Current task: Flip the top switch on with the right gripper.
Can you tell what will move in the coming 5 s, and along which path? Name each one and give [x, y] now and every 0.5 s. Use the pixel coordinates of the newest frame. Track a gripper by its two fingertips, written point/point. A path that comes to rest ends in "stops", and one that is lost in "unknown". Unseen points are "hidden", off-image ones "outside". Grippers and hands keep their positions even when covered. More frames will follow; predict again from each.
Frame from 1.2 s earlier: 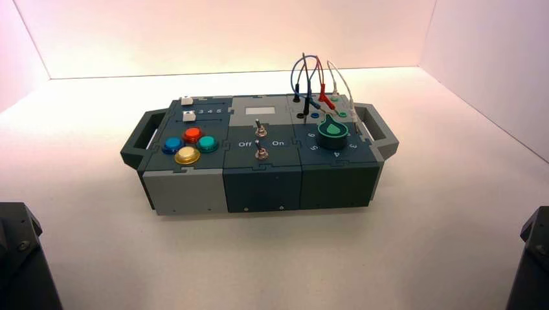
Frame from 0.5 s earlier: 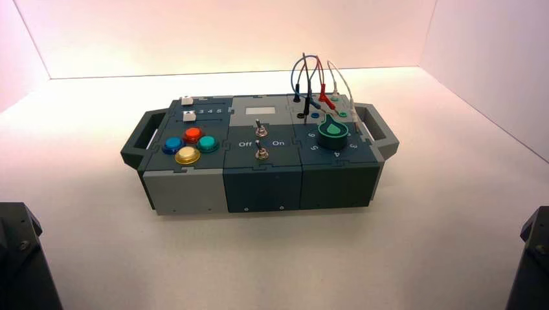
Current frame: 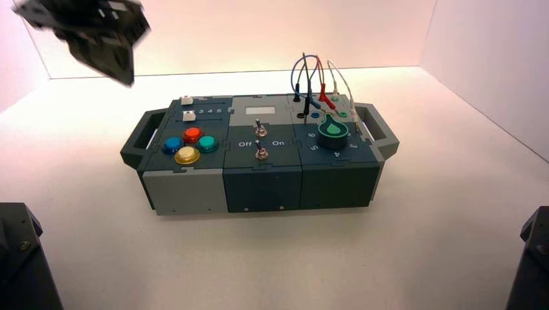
robot's left gripper: [126, 89]/[126, 89] [135, 117]/[135, 117] [147, 122]/[148, 122] [155, 129]/[155, 129] stops
robot's right gripper: outside outside [317, 18]/[318, 18] [285, 55]/[286, 55] [239, 104]/[240, 104] [229, 121]/[230, 121] [248, 113]/[249, 113] [249, 116]/[249, 115] [245, 131]/[246, 131] [250, 130]/[250, 130] [264, 125]/[264, 125]

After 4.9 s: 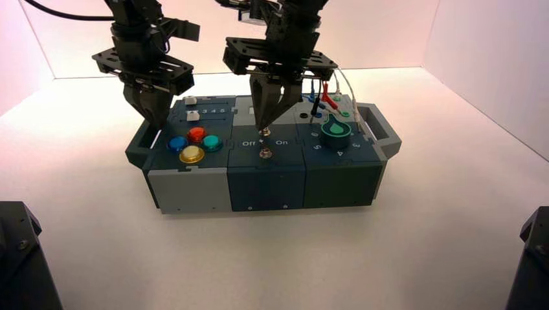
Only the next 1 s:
robot's right gripper: [264, 126]/[264, 126] [282, 98]/[283, 98] [280, 130]/[281, 130]

